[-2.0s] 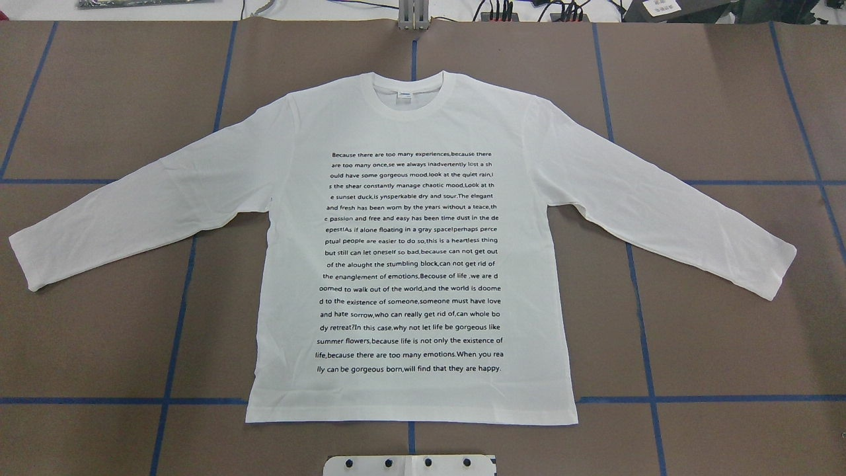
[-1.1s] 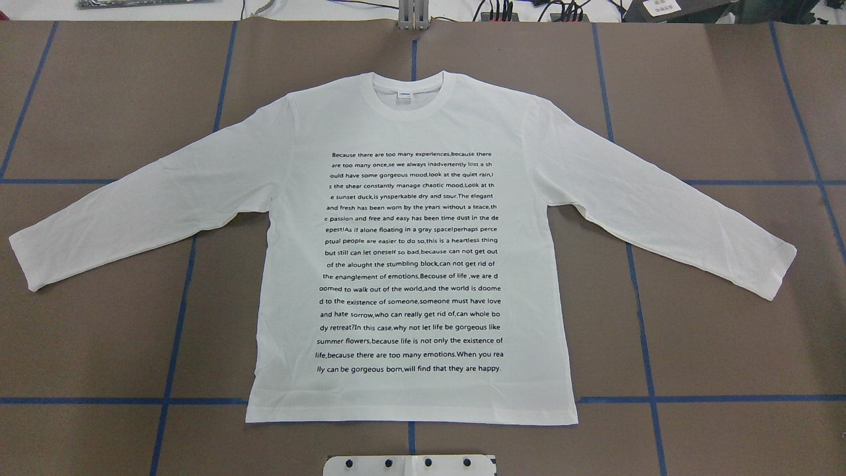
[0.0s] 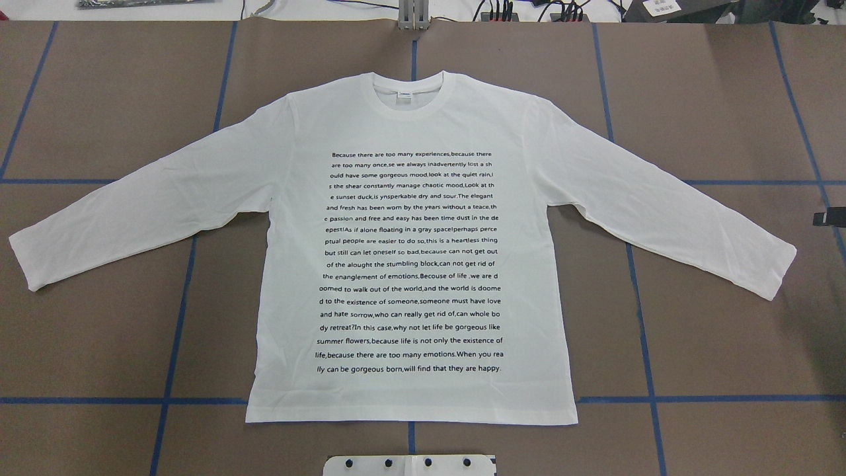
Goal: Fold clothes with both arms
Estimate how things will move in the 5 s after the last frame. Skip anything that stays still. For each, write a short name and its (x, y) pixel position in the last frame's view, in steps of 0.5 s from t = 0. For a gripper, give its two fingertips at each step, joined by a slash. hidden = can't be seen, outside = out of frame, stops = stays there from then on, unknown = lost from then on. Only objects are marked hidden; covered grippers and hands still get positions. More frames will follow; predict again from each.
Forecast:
white long-sleeve printed shirt: (404, 243) (404, 243) (404, 243) (404, 243) (404, 243) (404, 243) (396, 240) (382, 242) (374, 245) stops
robot's right gripper: (816, 219)/outside (791, 250)/(828, 255) (776, 242)/(808, 246) (773, 246)/(803, 249) (775, 251)/(793, 252) (770, 233)/(770, 234) (695, 149)/(696, 149) (565, 79)/(566, 80) (458, 58)/(459, 59) (391, 75)/(391, 75) (358, 122)/(359, 122)

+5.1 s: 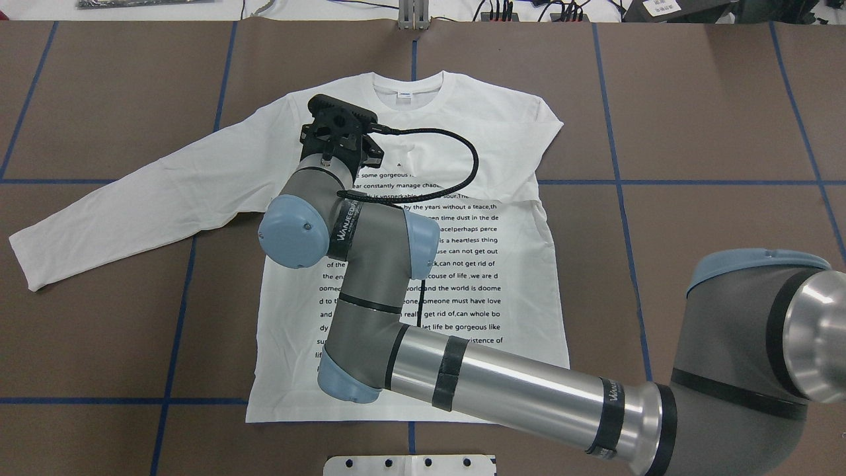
robot's left gripper: outside outside outside outside outside outside outside/(12, 240) outside/(35, 272) (7, 260)/(40, 284) (11, 269)/(41, 292) (14, 265)/(41, 286)
robot's right gripper: (353, 124)/(353, 125) (329, 126)/(331, 126) (303, 104)/(344, 120) (371, 62)/(421, 75) (517, 29)/(572, 33) (648, 61)/(704, 63) (685, 87)/(743, 87) (693, 93)/(751, 93) stops

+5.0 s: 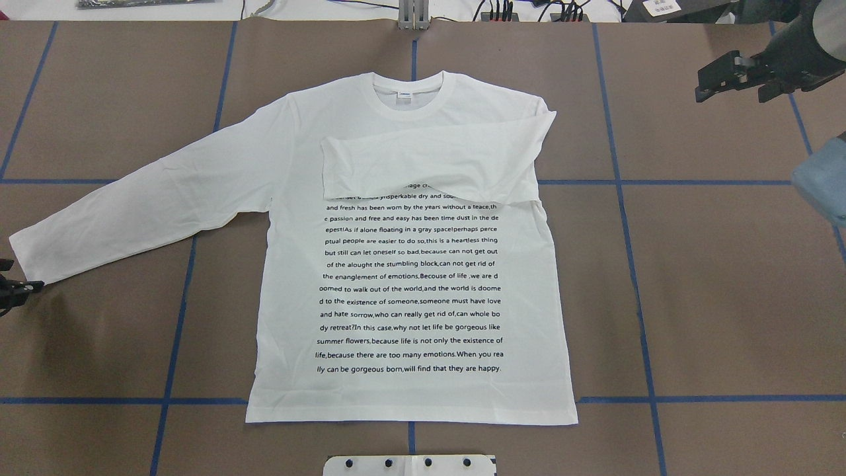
white long-sleeve printed shirt: (370, 247) (370, 247) (370, 247) (370, 247) (372, 247) (383, 247) (396, 248) (409, 251) stops
robot's left gripper: (13, 266)/(41, 286) (20, 265)/(45, 284) (26, 268)/(49, 286) (36, 274)/(45, 281) (53, 269)/(53, 270) (114, 225)/(115, 225) (243, 141)/(244, 141) (387, 100)/(388, 100) (473, 115)/(474, 114) (492, 178)/(496, 177) (441, 184)/(487, 186)
robot's right gripper: (698, 97)/(756, 96) (698, 97)/(756, 97) (699, 98)/(757, 98) (700, 100)/(758, 99) (700, 100)/(758, 100) (700, 100)/(758, 100) (700, 101)/(758, 101) (699, 103)/(757, 103) (700, 103)/(758, 104) (701, 104)/(759, 105) (669, 109)/(725, 106)

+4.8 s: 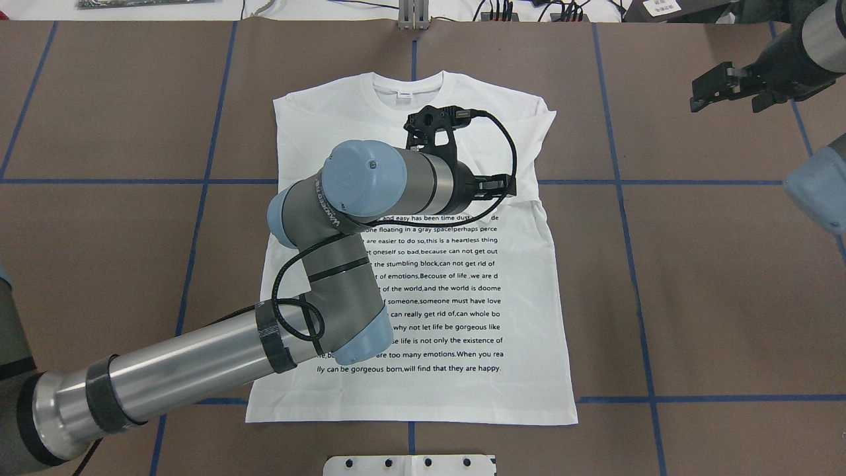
robot's left gripper: (474, 191)/(506, 189) (371, 151)/(420, 161) (263, 115)/(305, 136) (227, 111)/(267, 135) (224, 114)/(265, 137) (224, 114)/(265, 137) (225, 114)/(266, 137) (226, 115)/(268, 136) (227, 114)/(270, 135) (228, 112)/(271, 133) (227, 108)/(271, 129)
robot's right gripper: (690, 107)/(747, 106) (608, 107)/(664, 106) (500, 104)/(552, 107) (438, 124)/(486, 125) (434, 152)/(479, 152) (447, 162)/(490, 159) (468, 164)/(510, 156) (507, 147)/(547, 128) (522, 130)/(562, 107) (501, 126)/(545, 107) (478, 137)/(524, 127)

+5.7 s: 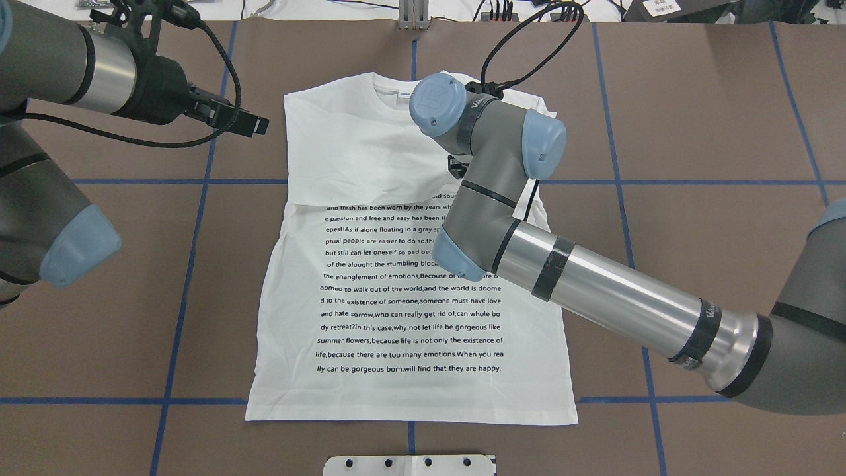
robot's left gripper: (222, 103)/(266, 126) (218, 106)/(262, 129) (214, 109)/(258, 131) (207, 118)/(251, 140) (158, 193)/(203, 211) (180, 304)/(231, 313) (212, 370)/(261, 368) (235, 388)/(256, 387) (237, 408)/(259, 408) (240, 417)/(262, 417) (248, 418)/(269, 418)
robot's right gripper: (480, 177)/(524, 170) (506, 185)/(550, 175) (552, 186)/(598, 170) (561, 181)/(615, 167) (568, 227)/(623, 224) (570, 303)/(626, 305) (561, 326)/(618, 328) stops

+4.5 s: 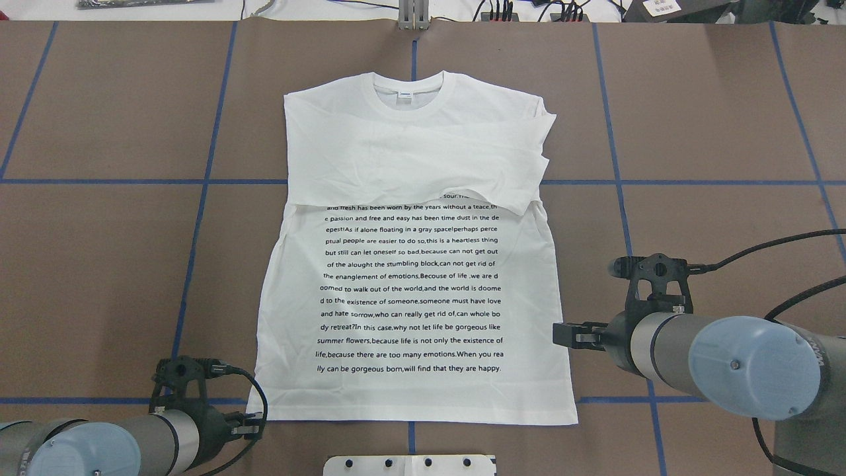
robot's left gripper: (240, 417)/(262, 418) (248, 418)/(269, 418) (252, 417)/(270, 417) (263, 408)/(269, 409) (269, 398)/(271, 397) (277, 379)/(279, 379) (273, 365)/(275, 365) stops
robot's right gripper: (562, 330)/(619, 332) (562, 330)/(618, 332) (562, 330)/(618, 332) (562, 330)/(618, 332) (559, 334)/(616, 336) (548, 364)/(602, 371) (547, 400)/(594, 406) (551, 414)/(593, 418) (555, 422)/(588, 424) (556, 423)/(585, 425) (563, 412)/(581, 412)

